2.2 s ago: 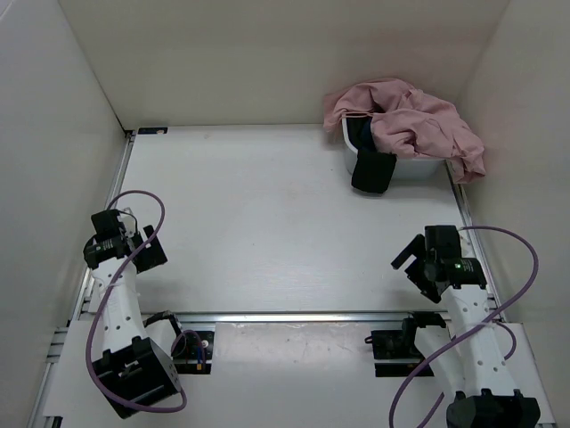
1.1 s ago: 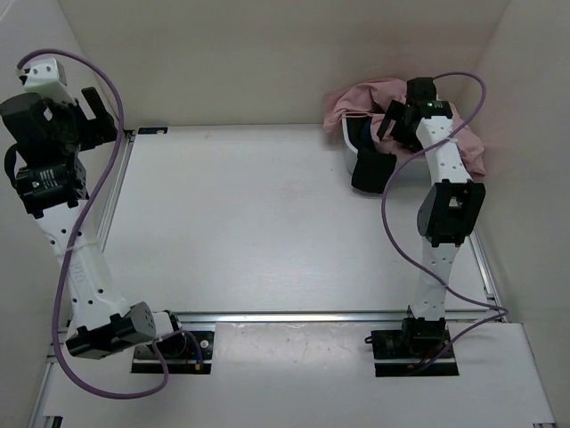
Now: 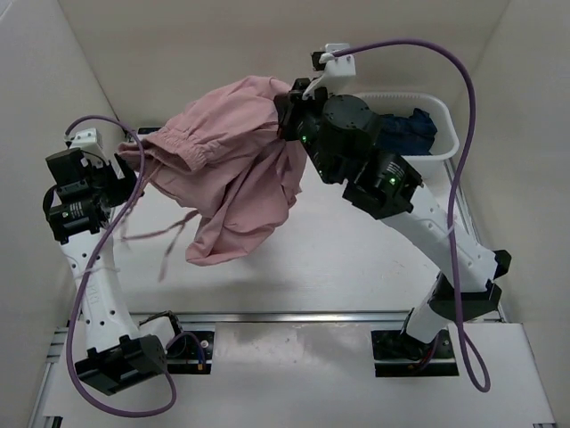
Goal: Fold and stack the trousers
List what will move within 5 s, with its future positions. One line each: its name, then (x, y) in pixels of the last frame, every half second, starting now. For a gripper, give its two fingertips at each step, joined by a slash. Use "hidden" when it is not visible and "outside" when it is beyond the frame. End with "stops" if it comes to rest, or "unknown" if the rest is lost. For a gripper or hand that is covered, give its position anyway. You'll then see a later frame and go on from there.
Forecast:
pink trousers: (230, 164) (254, 241) (255, 243) (258, 241) (282, 233) (293, 247) (291, 252) (290, 257) (292, 243) (297, 234) (299, 224)
robot's left gripper: (104, 192)/(137, 183) (105, 201)/(137, 190) (145, 261)/(167, 252) (173, 265)/(173, 265) (170, 261)/(170, 261) (166, 255)/(181, 252) (170, 265)/(185, 263) (147, 266)/(147, 266) (88, 200)/(88, 200) (104, 206)/(104, 206) (144, 187)/(171, 184)
robot's right gripper: (280, 96)/(280, 96) (329, 198)/(357, 204) (242, 236)/(265, 218) (259, 224)/(259, 224) (381, 183)/(382, 183) (424, 233)/(448, 261) (375, 225)/(398, 246) (388, 242)/(388, 242) (441, 192)/(441, 192) (439, 175)/(439, 175) (407, 143)/(433, 161)

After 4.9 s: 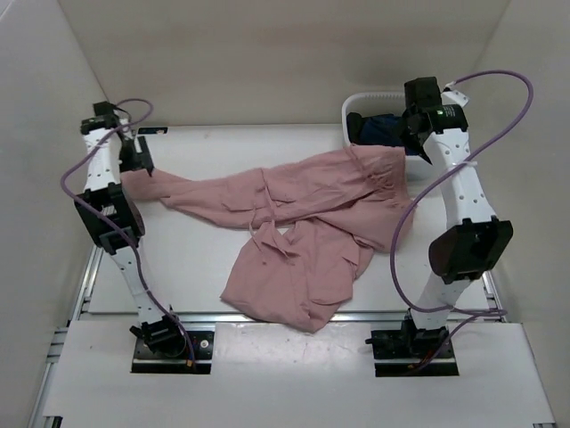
robot's left gripper: (124, 182)/(150, 175) (216, 170)/(245, 179) (252, 227)/(272, 245) (266, 239)/(266, 239) (254, 233)/(267, 242) (257, 240)/(267, 245) (264, 247)/(264, 247) (156, 183)/(156, 183) (177, 203)/(199, 203) (248, 239)/(267, 242) (249, 235)/(268, 238)
robot's right gripper: (403, 139)/(427, 156) (427, 197)/(451, 218) (405, 214)/(421, 235) (398, 219)/(413, 238) (401, 221)/(410, 232) (401, 222)/(410, 233) (406, 226)/(406, 226) (435, 204)/(435, 204) (429, 223)/(429, 223) (432, 230)/(432, 230) (434, 230)/(434, 230)

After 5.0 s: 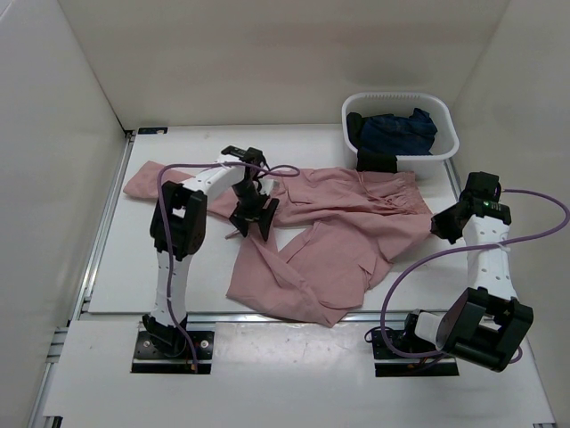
pink trousers: (300, 230) (298, 227) (283, 190) (282, 224) (281, 226) (281, 226) (285, 223) (284, 255) stops
robot's left gripper: (248, 236)/(267, 240) (256, 226)/(256, 226) (124, 170)/(124, 170) (112, 289)/(112, 289) (93, 275)/(93, 275) (99, 278)/(99, 278) (83, 266)/(83, 266) (108, 304)/(113, 300) (92, 280)/(110, 266) (117, 265)/(133, 258) (136, 170)/(157, 163)
robot's right gripper: (434, 230)/(434, 230) (434, 231)/(434, 231) (451, 186)/(451, 186) (420, 273)/(420, 273) (417, 256)/(427, 273) (402, 248)/(409, 264) (433, 256)/(433, 256) (435, 298)/(435, 298) (450, 276)/(450, 301) (429, 255)/(438, 278) (428, 200)/(438, 220)

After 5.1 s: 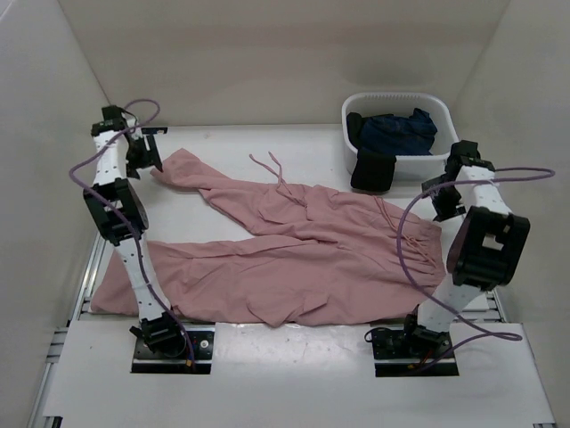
pink trousers: (284, 257) (284, 257) (284, 257) (283, 256) (282, 251) (280, 249) (272, 264) (270, 270) stops
robot's left gripper: (142, 177)/(163, 171) (155, 184)/(177, 178) (154, 178)/(175, 172) (157, 178)/(178, 170) (161, 175)/(161, 175) (117, 154)/(117, 154) (110, 274)/(110, 274) (88, 314)/(109, 293) (102, 307)/(118, 285) (100, 299)/(113, 282) (107, 288)/(107, 288)
robot's right gripper: (425, 199)/(435, 219) (407, 212)/(413, 226) (410, 221)/(410, 221) (414, 209)/(414, 209) (416, 208)/(416, 208) (424, 191)/(424, 191) (424, 246)/(424, 246) (421, 268)/(421, 268) (423, 267)/(423, 267) (424, 268)/(424, 268) (427, 263)/(427, 263)

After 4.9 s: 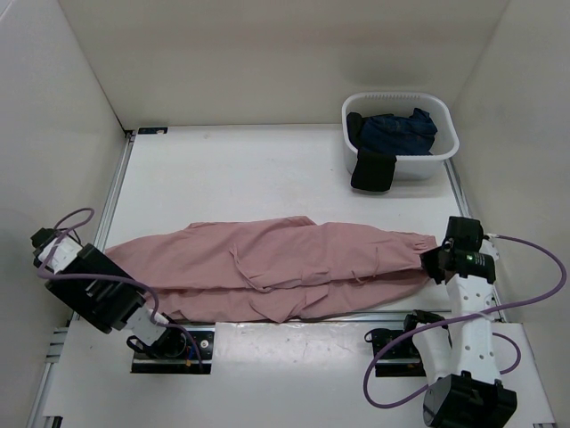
pink trousers: (270, 270) (270, 273) (270, 276) (270, 276) (270, 274) (278, 242) (278, 242) (278, 242) (256, 245) (237, 249) (226, 248)
robot's left gripper: (110, 289)/(110, 289) (78, 276)/(78, 276) (85, 309)/(96, 298) (87, 266)/(104, 253) (129, 293)/(140, 289) (133, 240)/(144, 238) (137, 260)/(149, 257) (137, 265)/(151, 262) (143, 268)/(157, 265) stops
robot's right gripper: (426, 265)/(426, 265) (440, 248)/(440, 248) (435, 281)/(445, 305) (424, 250)/(428, 255) (407, 277)/(407, 277) (415, 235)/(416, 237) (424, 240)/(438, 267) (427, 241)/(427, 241) (399, 190)/(399, 190) (284, 229)/(284, 229) (270, 207)/(270, 207)

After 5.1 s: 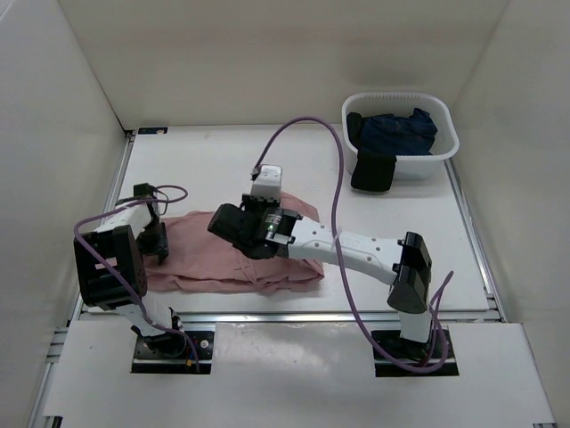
pink trousers: (224, 248) (219, 251) (216, 251) (216, 251) (216, 251) (216, 251) (222, 250) (281, 238) (323, 220) stops
robot's left gripper: (144, 264)/(159, 262) (145, 268)/(160, 266) (144, 267)/(159, 266) (142, 264)/(158, 262) (142, 264)/(158, 262) (141, 264)/(158, 262) (141, 265)/(158, 263) (141, 236)/(163, 232) (143, 238)/(165, 234) (146, 247)/(168, 242) (149, 252)/(170, 247)
robot's right gripper: (266, 205)/(266, 205) (228, 225)/(228, 225) (191, 256)/(210, 242) (237, 247)/(237, 247) (252, 259)/(257, 257) (293, 227)/(319, 232) (294, 258)/(295, 259) (371, 227)/(371, 227) (328, 197)/(329, 197) (296, 198)/(300, 198) (281, 196)/(297, 196)

